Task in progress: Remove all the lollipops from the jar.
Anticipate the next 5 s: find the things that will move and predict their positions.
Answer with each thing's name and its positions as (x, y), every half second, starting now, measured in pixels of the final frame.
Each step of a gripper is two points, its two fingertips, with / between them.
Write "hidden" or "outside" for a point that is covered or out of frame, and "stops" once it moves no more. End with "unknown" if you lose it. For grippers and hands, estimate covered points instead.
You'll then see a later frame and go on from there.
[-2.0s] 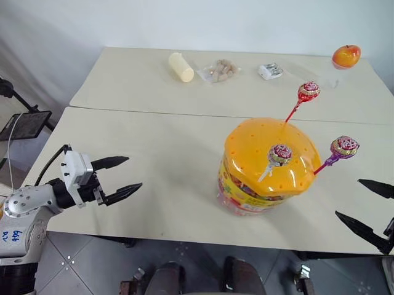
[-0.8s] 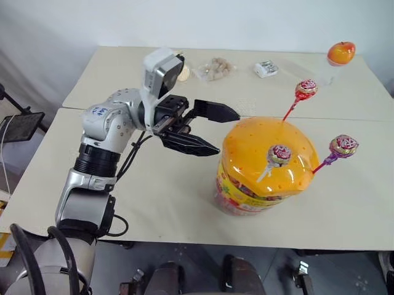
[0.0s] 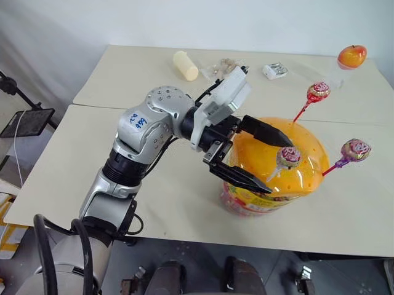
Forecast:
lollipop with white stick: (284, 163) (280, 165) (250, 91) (152, 133) (119, 170) (123, 173) stops
purple lollipop: (349, 155) (347, 154) (349, 160) (337, 157) (346, 161) (343, 159) (343, 159) (340, 163) (336, 166) stops
candy jar with orange lid: (273, 166) (273, 165) (273, 167) (267, 166) (272, 168) (271, 167) (271, 167) (269, 168) (268, 169) stops
left gripper: (294, 146)/(272, 192) (279, 168)/(278, 176) (259, 100)/(256, 104) (155, 137)/(155, 140) (122, 170)/(122, 172) (109, 154)/(120, 162) (162, 119)/(164, 153) (168, 121)/(168, 157) (174, 124)/(171, 160) (180, 124)/(175, 160) (182, 120)/(177, 156)
right gripper: outside outside outside (380, 178)/(364, 232) (366, 194)/(356, 246) (377, 187)/(369, 236) (393, 163)/(383, 197) (369, 160)/(360, 182) (343, 157)/(338, 167) (333, 153)/(329, 159) (342, 153)/(333, 170)

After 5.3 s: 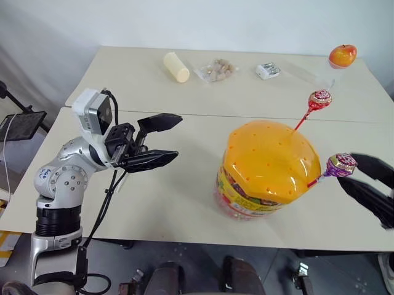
purple lollipop: (335, 168) (331, 170) (328, 180) (350, 158) hidden (362, 201) (360, 206) stops
red lollipop: (315, 106) (311, 106) (321, 115) (323, 116) (323, 116) (323, 116) (326, 116) (325, 116) (326, 115) hidden hidden
left gripper: (183, 118)/(179, 153) (181, 125)/(173, 161) (183, 128)/(174, 168) (183, 128)/(173, 168) (187, 127)/(178, 171) (190, 136)/(184, 182) (175, 116)/(175, 152) (175, 117)/(172, 150) (177, 118)/(172, 152) (183, 125)/(176, 165) (187, 136)/(180, 181)
right gripper: (347, 154)/(336, 176) (328, 174)/(321, 195) (302, 181)/(300, 192) (321, 162)/(320, 167) (387, 154)/(387, 157) (368, 193)/(358, 199) (354, 133)/(343, 151) (320, 118)/(315, 140) (306, 118)/(304, 129) (352, 111)/(351, 114) (374, 147)/(370, 151)

